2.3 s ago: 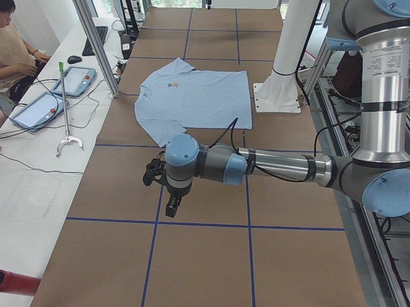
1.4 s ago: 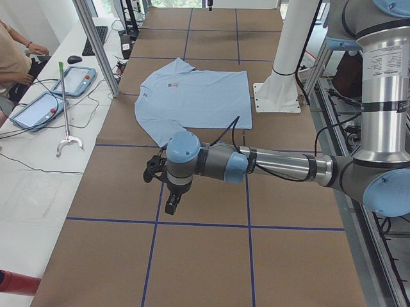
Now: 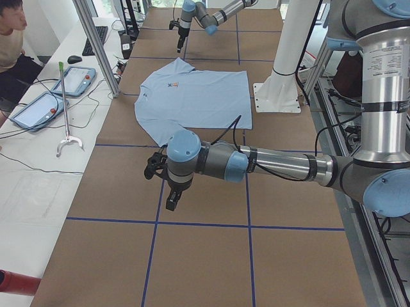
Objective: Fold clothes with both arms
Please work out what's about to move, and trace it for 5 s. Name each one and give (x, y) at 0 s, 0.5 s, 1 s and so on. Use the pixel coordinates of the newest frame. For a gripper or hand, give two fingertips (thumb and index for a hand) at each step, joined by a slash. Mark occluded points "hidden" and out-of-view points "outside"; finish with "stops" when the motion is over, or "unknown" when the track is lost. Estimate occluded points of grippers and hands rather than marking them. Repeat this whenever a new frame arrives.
human hand on the left: outside outside (15, 59)/(14, 64) (15, 63)/(13, 67) (14, 65)/(12, 70) (13, 67)/(10, 72) (12, 68)/(8, 74) (9, 66)/(6, 71) (4, 62)/(2, 66) outside outside
robot's left gripper: (173, 206)/(182, 185) (173, 206)/(182, 184) (173, 206)/(182, 185) (173, 205)/(182, 184) (172, 204)/(182, 183) (174, 204)/(184, 183) (175, 203)/(185, 181) (168, 199)/(179, 178) (155, 178)/(162, 158) (153, 154)/(156, 137) (156, 152)/(159, 138)
robot's right gripper: (178, 56)/(181, 50) (177, 59)/(180, 54) (177, 60)/(179, 56) (178, 60)/(179, 59) (177, 61)/(177, 61) (169, 71)/(169, 71) (169, 80)/(169, 79) (169, 81)/(172, 77) (176, 74)/(179, 69) (180, 65)/(183, 61) (180, 63)/(183, 59)

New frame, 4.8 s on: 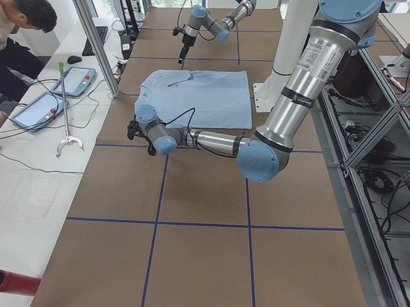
human hand on the left: outside (28, 85)/(26, 91) (22, 84)/(23, 88) (21, 79)/(23, 83) (21, 73)/(23, 78) (26, 71)/(28, 76) (33, 70)/(36, 75) (41, 70)/(43, 74) (40, 72)/(42, 76) (37, 74)/(39, 78) (37, 73)/(39, 77)
human hand on the right: outside (20, 77)/(24, 81) (12, 77)/(16, 80) (14, 75)/(18, 77) (19, 72)/(24, 74) (27, 69)/(32, 70) (36, 65)/(41, 65) (46, 61)/(50, 60) (46, 61)/(51, 59) (44, 62)/(50, 59) (43, 63)/(49, 61)
robot's left gripper: (154, 153)/(157, 138) (160, 152)/(162, 138) (162, 150)/(165, 138) (163, 150)/(165, 139) (161, 149)/(163, 140) (161, 145)/(162, 141) (160, 132)/(161, 131) (167, 113)/(167, 112) (167, 108)/(167, 108) (167, 106)/(167, 104) (178, 102)/(178, 88)

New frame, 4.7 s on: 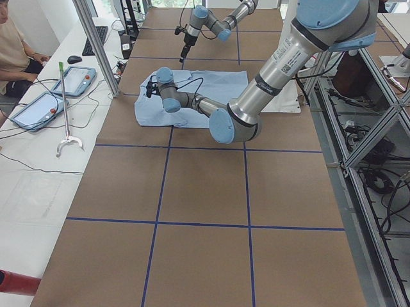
human hand on the left: (36, 75)/(38, 79) (38, 72)/(40, 76) (40, 69)/(42, 73) (40, 67)/(43, 70) (39, 63)/(42, 67) (28, 49)/(32, 54) outside outside outside outside outside
robot's left gripper: (170, 105)/(170, 98) (184, 100)/(184, 86) (203, 98)/(202, 83) (215, 101)/(214, 85) (219, 102)/(218, 86) (220, 101)/(218, 85) (220, 101)/(218, 84) (230, 100)/(227, 85) (244, 114)/(239, 101) (252, 126)/(245, 115) (253, 130)/(247, 120)
robot's right gripper: (182, 62)/(185, 58) (194, 65)/(198, 62) (223, 70)/(227, 67) (240, 76)/(244, 71) (243, 74)/(247, 69) (244, 74)/(248, 70) (245, 73)/(246, 72) (245, 71)/(245, 71) stops

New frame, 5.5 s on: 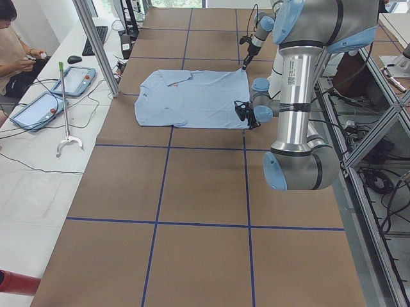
light blue T-shirt: (193, 100) (194, 98) (193, 97) (188, 98) (183, 98) (177, 98) (173, 99) stops
human hand on the left: (32, 60)/(35, 64) (32, 53)/(35, 57) (32, 48)/(36, 52) (33, 50)/(37, 54) (34, 51)/(38, 55) outside outside outside outside outside outside
human hand on the right: (40, 57)/(45, 54) (40, 59)/(45, 60) (39, 59)/(45, 62) (37, 55)/(43, 57) (35, 50)/(41, 52) (36, 51)/(42, 51) stops
robot's left gripper: (252, 130)/(248, 124) (251, 124)/(251, 124) (254, 113)/(254, 113) (246, 105)/(246, 104) (217, 104)/(217, 104) (184, 111)/(184, 110) (164, 119)/(164, 119) (157, 119)/(157, 119) (154, 120)/(154, 120) (153, 120)/(153, 120) (152, 120)/(151, 114)
robot's right gripper: (244, 70)/(244, 69) (244, 69)/(244, 69) (244, 63)/(245, 63) (236, 58)/(236, 58) (211, 60)/(211, 60) (184, 62)/(185, 61) (169, 64)/(169, 63) (164, 67)/(164, 66) (162, 66)/(162, 66) (161, 67)/(161, 66) (162, 68)/(165, 65)

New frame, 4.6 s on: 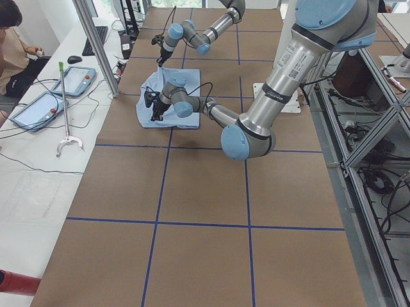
light blue T-shirt: (170, 99) (170, 99) (170, 99) (170, 99) (170, 99) (171, 98) (177, 96) (182, 94) (205, 88) (215, 85) (218, 85)
human hand on the left: outside outside outside (36, 58)/(38, 62) (38, 64)/(41, 68) (40, 69)/(42, 73) (39, 70)/(42, 74) (39, 72)/(41, 76) (38, 73)/(40, 77) (36, 76)/(38, 79) (35, 77)/(37, 81)
human hand on the right: (38, 53)/(44, 52) (37, 54)/(43, 54) (37, 54)/(43, 55) (36, 55)/(42, 57) (40, 61)/(46, 61) (44, 64)/(49, 63) (46, 62)/(50, 62) (47, 60)/(51, 60) (47, 60)/(51, 59) (48, 57)/(52, 57) (48, 56)/(53, 55)
robot's left gripper: (153, 120)/(152, 120) (153, 119)/(152, 112) (158, 105)/(156, 97) (160, 105)/(158, 94) (160, 106)/(158, 94) (160, 107)/(158, 96) (160, 108)/(158, 97) (164, 102)/(163, 88) (186, 96)/(182, 80) (197, 98)/(192, 84) (214, 107)/(208, 94)
robot's right gripper: (160, 67)/(161, 66) (164, 68)/(167, 65) (184, 69)/(188, 66) (194, 71)/(198, 68) (196, 72)/(201, 70) (197, 72)/(200, 71) (199, 71)/(199, 71) (213, 64)/(213, 64) (248, 59)/(248, 58) (262, 60)/(263, 58) (240, 61)/(247, 56)

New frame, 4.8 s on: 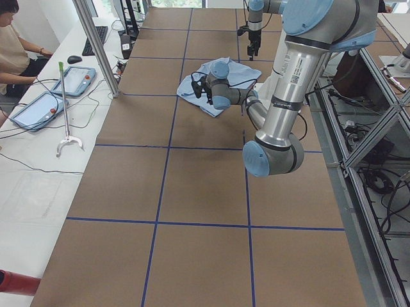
light blue T-shirt: (218, 85) (218, 85) (218, 85) (217, 85) (217, 84) (211, 88) (201, 92) (190, 97) stops
robot's left gripper: (209, 103)/(203, 89) (218, 112)/(213, 100) (218, 116)/(213, 106) (217, 117)/(213, 109) (212, 113)/(211, 113) (193, 111)/(193, 111) (163, 111)/(163, 111) (148, 112)/(148, 111) (145, 109)/(145, 108) (153, 115)/(152, 110) (158, 114)/(158, 109)
robot's right gripper: (251, 61)/(255, 57) (230, 61)/(238, 57) (227, 62)/(235, 58) (222, 63)/(229, 59) (221, 63)/(229, 59) (221, 63)/(229, 59) (220, 63)/(227, 59) (218, 63)/(226, 60) (217, 68)/(224, 65) (218, 78)/(224, 73) (225, 83)/(222, 75)

